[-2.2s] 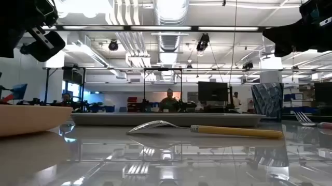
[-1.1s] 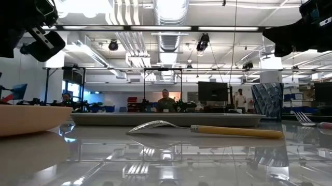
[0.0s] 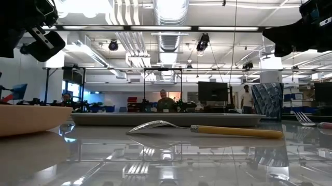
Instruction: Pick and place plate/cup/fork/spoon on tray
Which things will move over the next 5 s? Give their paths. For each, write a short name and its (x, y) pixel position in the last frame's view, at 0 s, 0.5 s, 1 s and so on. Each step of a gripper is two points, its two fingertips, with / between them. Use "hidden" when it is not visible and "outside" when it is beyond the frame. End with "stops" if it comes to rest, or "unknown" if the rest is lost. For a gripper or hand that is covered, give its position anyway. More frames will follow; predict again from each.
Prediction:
robot's left gripper: outside outside outside outside outside outside outside (87, 11)/(87, 11) outside outside outside
robot's right gripper: (256, 38)/(256, 38) (256, 38)/(256, 38) (256, 38)/(256, 38) (256, 30)/(256, 30) (252, 26)/(252, 26) (250, 22)/(250, 22) (251, 32)/(251, 32) (254, 41)/(254, 41) (247, 56)/(247, 56) (237, 65)/(243, 66) (245, 83)/(255, 81)

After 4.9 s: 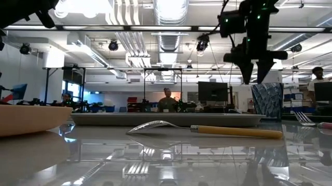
blue patterned cup: (268, 102) (262, 94) (255, 86) (215, 81) (206, 93) (200, 99) (198, 101) stops
robot's left gripper: outside outside outside outside outside outside outside (86, 2)/(86, 2) (102, 16)/(102, 16) outside outside
robot's right gripper: (243, 81)/(253, 80) (252, 88)/(256, 87) (243, 75)/(243, 75) (197, 63)/(197, 63) (194, 84)/(194, 84) (188, 85)/(190, 85) (186, 83)/(190, 83) (173, 58)/(177, 59) (161, 34)/(162, 37) (154, 15)/(154, 18) (158, 13)/(157, 16)

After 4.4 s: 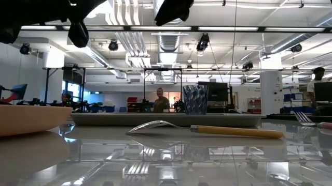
peach plate: (23, 120) (23, 120) (23, 120) (23, 120) (23, 120) (23, 120) (23, 120) (23, 120) (23, 120) (24, 118) (28, 105)
robot's left gripper: outside outside outside outside outside (79, 45)/(79, 45) (12, 40)/(12, 40) outside outside outside/(10, 61) outside/(5, 106)
robot's right gripper: (154, 18)/(155, 21) (155, 14)/(155, 18) (168, 4)/(166, 8) outside outside (154, 10)/(153, 12) outside outside outside stops

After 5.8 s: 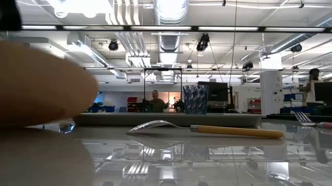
peach plate: (34, 85) (85, 78) (137, 70) (138, 94) (139, 112) stops
robot's left gripper: outside (92, 28)/(92, 28) (138, 62)/(138, 62) (142, 97)/(142, 97) (142, 100)/(143, 100) (148, 79)/(149, 79) (138, 102)/(138, 102) (137, 78)/(137, 78) (131, 28)/(131, 28) (129, 21)/(129, 21) (130, 22)/(130, 22)
robot's right gripper: outside outside outside outside outside outside outside outside (227, 22)/(226, 25) (233, 77)/(232, 79) (211, 87)/(210, 89)

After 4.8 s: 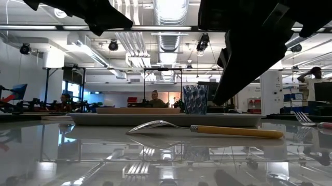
yellow-handled spoon: (208, 130) (210, 122) (213, 110) (217, 98) (228, 57) (241, 4) (219, 6) (197, 7) (192, 7) (181, 11) (162, 34)
robot's left gripper: (130, 23)/(130, 23) (131, 19)/(131, 19) (132, 16)/(132, 16) (133, 12)/(133, 12) outside outside outside outside outside outside (152, 9)/(152, 9)
robot's right gripper: (214, 87)/(214, 88) (204, 94)/(203, 97) (198, 136)/(198, 132) (198, 115)/(198, 115) outside outside outside outside outside outside outside/(169, 5)

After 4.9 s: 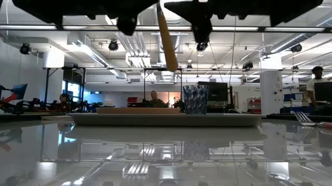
blue patterned cup: (196, 102) (196, 102) (196, 102) (196, 102) (196, 102) (196, 102) (196, 102) (196, 102) (192, 102) (188, 103) (186, 103)
yellow-handled spoon: (164, 34) (157, 35) (159, 36) (161, 35) (164, 33) (183, 52) (204, 89) (208, 107) hidden hidden hidden
grey tray: (167, 119) (167, 119) (167, 119) (167, 119) (167, 119) (167, 119) (167, 119) (167, 119) (163, 119) (159, 119) (157, 119)
robot's left gripper: outside (150, 10)/(150, 10) (150, 10)/(150, 10) (150, 9)/(150, 9) (146, 10)/(147, 6) outside outside outside stops
robot's right gripper: outside (156, 11)/(164, 19) (147, 26)/(158, 24) (153, 27)/(155, 27) (154, 26)/(155, 26) (174, 47)/(175, 48) (202, 87)/(203, 88) (200, 102)/(202, 103) (189, 103)/(190, 104) (199, 111)/(200, 112) (196, 104)/(203, 109)

